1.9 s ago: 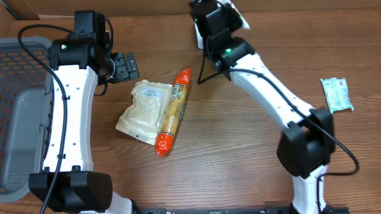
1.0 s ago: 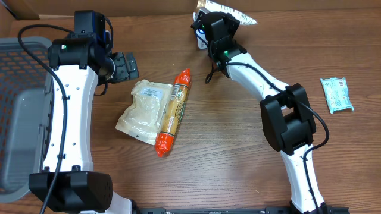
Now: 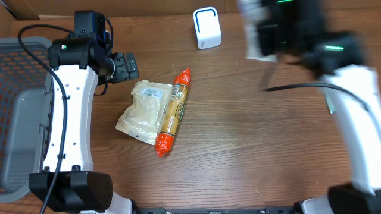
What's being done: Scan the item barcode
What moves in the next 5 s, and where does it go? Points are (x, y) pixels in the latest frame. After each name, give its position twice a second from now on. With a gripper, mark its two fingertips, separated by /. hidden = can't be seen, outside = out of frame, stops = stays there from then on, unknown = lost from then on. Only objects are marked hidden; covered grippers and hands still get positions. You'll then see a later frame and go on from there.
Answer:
white tube with gold cap: (254, 21) (288, 44) (322, 67) (328, 77) stops
spaghetti pack with orange ends: (173, 112) (173, 112) (173, 112) (173, 112) (173, 112) (173, 112) (173, 112) (173, 112) (174, 112) (189, 119) (218, 109)
robot's right gripper: (267, 31)/(267, 31) (323, 62)/(323, 62) (332, 69)/(332, 71) (327, 67)/(336, 86) (341, 66)/(358, 86) (293, 83)/(312, 97) (224, 89)/(243, 93) (170, 106)/(191, 108) (170, 119)/(183, 119) (188, 125)/(190, 125) (220, 115)/(221, 115)

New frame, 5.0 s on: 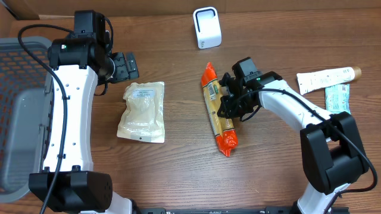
spaghetti pack with orange ends: (218, 109) (216, 113) (213, 115) (210, 117) (215, 97) (221, 80) (221, 61) (221, 31) (221, 26) (225, 27) (234, 18)
robot's right gripper: (220, 115)/(221, 115) (212, 118)/(220, 116) (210, 124)/(222, 121) (210, 123)/(213, 122) (213, 101)/(214, 101) (222, 95)/(223, 94) (221, 53)/(225, 52) (227, 34)/(230, 32) (225, 36)/(227, 34) (231, 34)/(232, 32) (237, 23)/(238, 21)

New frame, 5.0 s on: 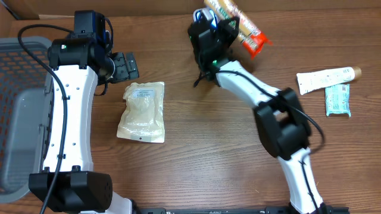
spaghetti pack with orange ends: (234, 18) (257, 32) (344, 73) (335, 96) stops
robot's right gripper: (237, 23)/(238, 21) (261, 45)/(265, 43) (334, 79)/(337, 81) (326, 88)/(337, 103) (313, 72)/(332, 92) (189, 88)/(209, 85) (146, 124)/(160, 116) (147, 139)/(156, 134) (181, 115)/(192, 116) (174, 128)/(193, 134) (146, 129)/(168, 136)

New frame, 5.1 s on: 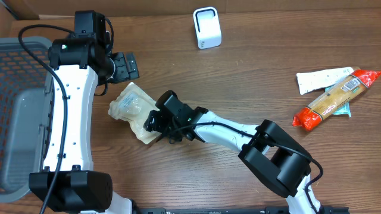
beige pouch with brown label: (139, 113) (142, 115) (163, 114) (193, 113) (212, 109) (231, 117) (234, 118) (234, 118) (231, 117) (227, 117) (230, 120)
robot's right gripper: (146, 126)/(166, 133) (165, 126)/(165, 126) (190, 123)/(190, 123) (219, 108)/(219, 108) (225, 101)/(225, 101) (207, 108)/(207, 108) (196, 113)/(203, 111) (242, 95)/(261, 101) (241, 112)/(259, 124) (238, 111)/(252, 123) (236, 93)/(255, 95)

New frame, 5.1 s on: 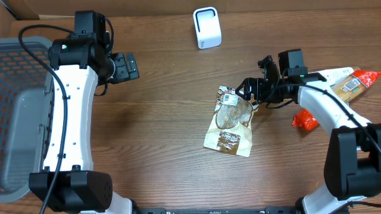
beige pouch with brown label: (231, 121) (231, 121) (222, 120) (207, 114) (199, 115) (200, 121) (213, 127) (213, 127) (210, 130) (202, 133) (202, 138)
robot's right gripper: (237, 92)/(256, 95) (243, 111)/(259, 120) (228, 110)/(239, 118) (220, 104)/(224, 109) (206, 108)/(209, 110) (220, 115)/(220, 115) (223, 115)/(231, 118) (216, 107)/(231, 111) (209, 105)/(221, 110) (204, 117)/(215, 122) (195, 116)/(200, 116)

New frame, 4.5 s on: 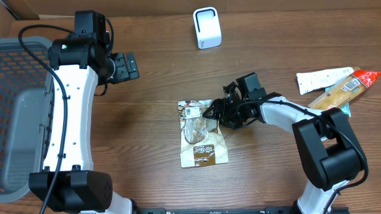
beige pouch with brown label: (202, 133) (202, 138) (202, 142) (206, 130) (219, 130) (217, 137) (216, 141) (214, 143) (209, 141) (204, 140) (199, 139)
robot's right gripper: (204, 117)/(215, 122) (195, 116)/(200, 116) (209, 124)/(209, 124) (211, 108)/(211, 108) (226, 111)/(226, 111) (230, 121)/(230, 121) (222, 128)/(232, 129) (217, 130)/(233, 129) (216, 139)/(234, 133) (213, 151)/(230, 149) (204, 136)/(220, 143)

